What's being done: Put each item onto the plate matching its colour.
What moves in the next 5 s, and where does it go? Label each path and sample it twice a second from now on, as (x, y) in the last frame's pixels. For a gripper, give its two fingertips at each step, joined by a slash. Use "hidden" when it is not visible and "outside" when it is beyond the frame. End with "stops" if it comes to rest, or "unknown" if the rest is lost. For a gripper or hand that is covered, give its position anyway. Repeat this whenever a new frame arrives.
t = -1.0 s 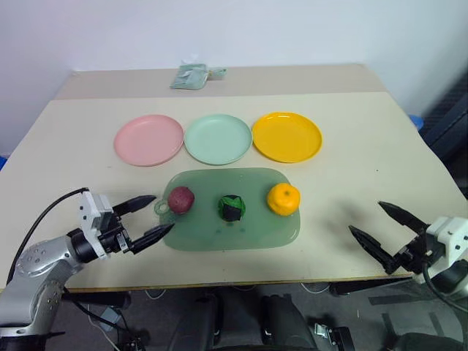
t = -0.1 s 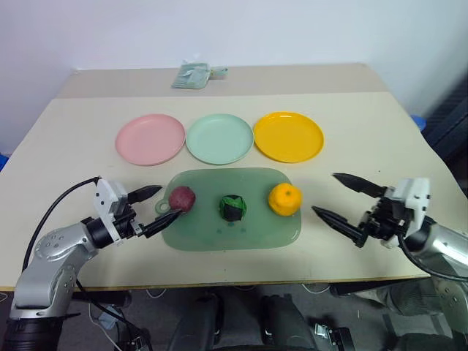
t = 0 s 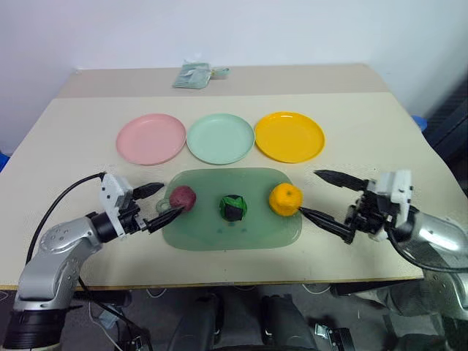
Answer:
dark red passion fruit: (181, 200) (182, 195) (183, 191) (173, 152) (173, 138) (173, 138) (174, 137) (175, 137) stops
green and black mangosteen: (233, 208) (233, 208) (234, 208) (234, 208) (234, 208) (235, 208) (238, 207) (238, 207) (247, 183) (234, 124) (227, 135)
left gripper: (165, 184)/(185, 207) (170, 183)/(192, 200) (175, 182)/(199, 192) (165, 145)/(185, 146) (151, 121)/(174, 118) (192, 158)/(209, 179) (224, 177)/(230, 207) (236, 189)/(238, 222) (253, 174)/(259, 186) (227, 119)/(244, 121) (215, 132)/(237, 138)
right gripper: (314, 172)/(298, 208) (301, 161)/(286, 197) (288, 151)/(274, 187) (282, 140)/(266, 175) (280, 135)/(263, 170) (285, 149)/(267, 182) (325, 191)/(303, 223) (343, 210)/(317, 241) (344, 208)/(319, 239) (332, 187)/(306, 216) (322, 178)/(296, 207)

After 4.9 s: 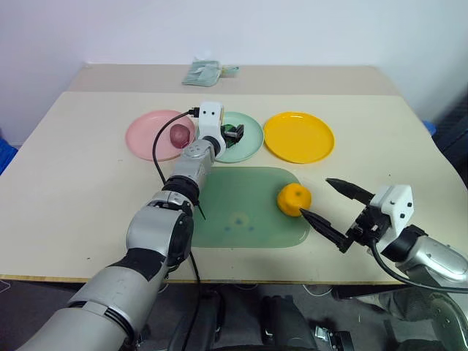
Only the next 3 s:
dark red passion fruit: (179, 136) (175, 137) (174, 137) (172, 137) stops
green and black mangosteen: (228, 135) (223, 136) (221, 136) (219, 136) stops
yellow-orange citrus fruit: (293, 200) (290, 198) (290, 198) (283, 187) (285, 144) (285, 137) (286, 138)
left gripper: (219, 126)/(242, 127) (202, 159)/(216, 184) (190, 185)/(192, 223) (191, 190)/(195, 228) (196, 180)/(212, 209) (189, 179)/(209, 205) (180, 177)/(201, 203)
right gripper: (325, 179)/(299, 209) (306, 175)/(282, 201) (297, 180)/(277, 203) (290, 173)/(271, 192) (288, 133)/(269, 145) (291, 137)/(270, 153) (296, 164)/(273, 188)

